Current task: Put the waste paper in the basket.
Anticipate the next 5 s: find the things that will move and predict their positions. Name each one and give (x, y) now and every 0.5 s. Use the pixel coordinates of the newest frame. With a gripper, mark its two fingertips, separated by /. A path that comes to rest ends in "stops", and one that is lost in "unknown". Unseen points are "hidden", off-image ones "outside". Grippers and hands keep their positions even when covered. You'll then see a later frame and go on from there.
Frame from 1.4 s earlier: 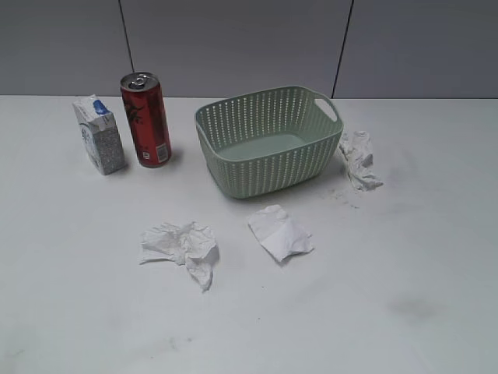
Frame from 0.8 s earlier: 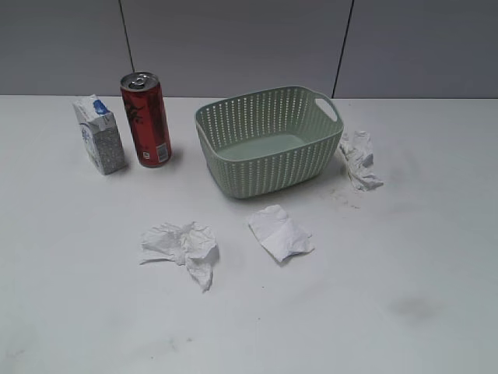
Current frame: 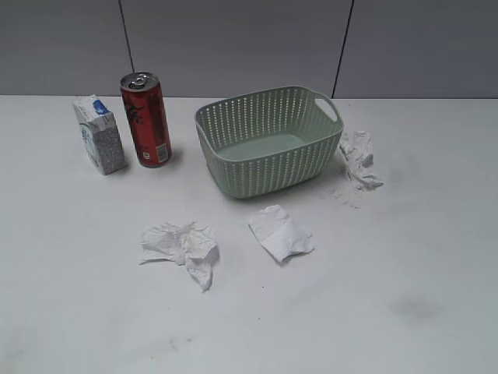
robot's right gripper: outside outside outside outside (408, 214)/(438, 201) (290, 236)/(327, 212) (283, 266)/(316, 247) (289, 231)/(320, 211) (422, 125)/(463, 108) outside outside

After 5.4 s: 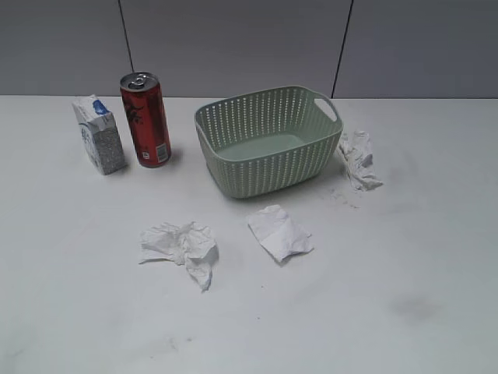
robot's right gripper: outside outside outside outside outside outside (405, 142)/(445, 135) (284, 204)/(321, 186) (275, 254)/(307, 228) (262, 249)/(294, 225) (267, 253)/(284, 241)

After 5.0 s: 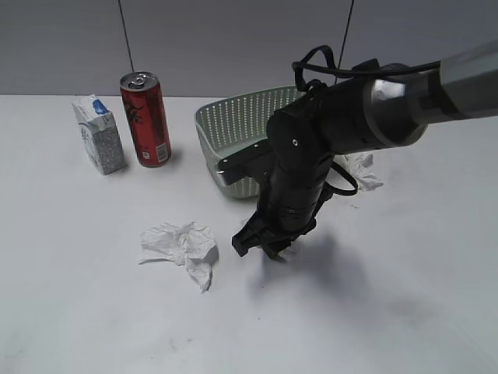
folded white tissue: (280, 238) (287, 219) (264, 112) (258, 65) (285, 143) stops
robot's right gripper: (271, 253)/(284, 244) (289, 236)/(289, 236) (263, 70)/(263, 70) (265, 83)/(273, 76) (249, 121)/(284, 101) (275, 111)/(313, 97) (383, 94)/(427, 85) (445, 86)/(492, 81) outside outside outside

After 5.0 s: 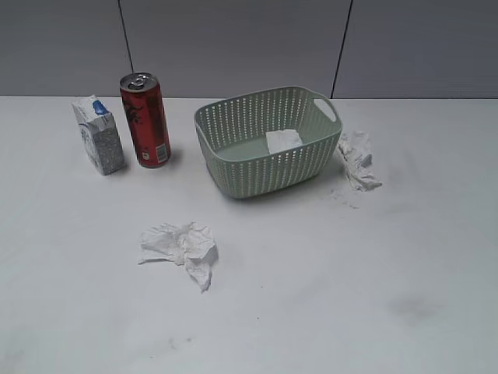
crumpled white tissue: (181, 251) (181, 251) (181, 251) (181, 251) (181, 251) (194, 200) (212, 132) (229, 65) (243, 77) (255, 120) (264, 149)
robot's left gripper: outside outside (0, 118)/(45, 153) (123, 145)/(154, 179) (156, 211)/(185, 246) (169, 234)/(190, 260) (170, 251)/(172, 253) (206, 113)/(208, 115) outside (260, 80)/(271, 87) (241, 84)/(277, 108)

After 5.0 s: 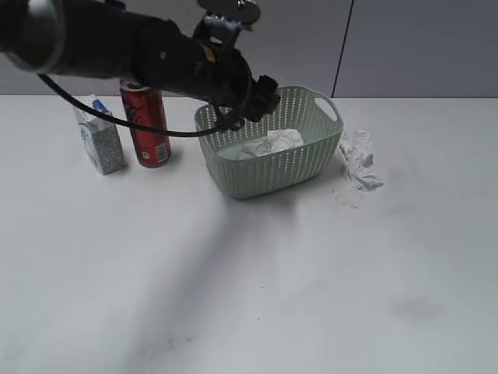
narrow crumpled white tissue: (360, 161) (360, 161) (360, 161) (360, 161) (360, 161) (360, 161) (360, 161) (360, 161) (360, 161) (363, 161) (374, 133)
robot's left gripper: (239, 83)/(275, 107) (148, 89)/(185, 111) outside/(28, 166) outside outside outside stops
robot's right gripper: outside outside outside outside outside outside (457, 127)/outside (371, 121)/(409, 125) (346, 143)/(380, 152) (349, 160)/(380, 166) (366, 160)/(367, 160)

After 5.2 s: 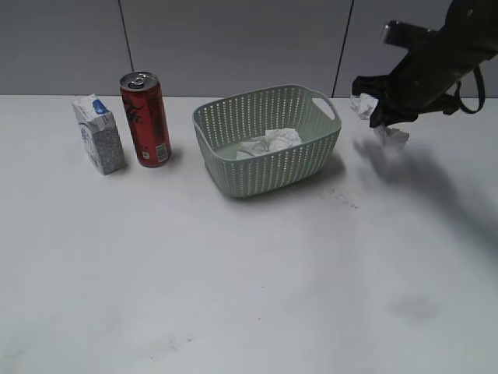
narrow crumpled white tissue: (379, 120) (354, 59) (248, 58) (242, 151) stops
robot's right gripper: (375, 123)/(375, 123) (356, 62)/(356, 62) (249, 69)/(251, 69) (238, 117)/(272, 99) (328, 67)/(369, 57) (439, 109)/(486, 109) outside outside outside outside outside

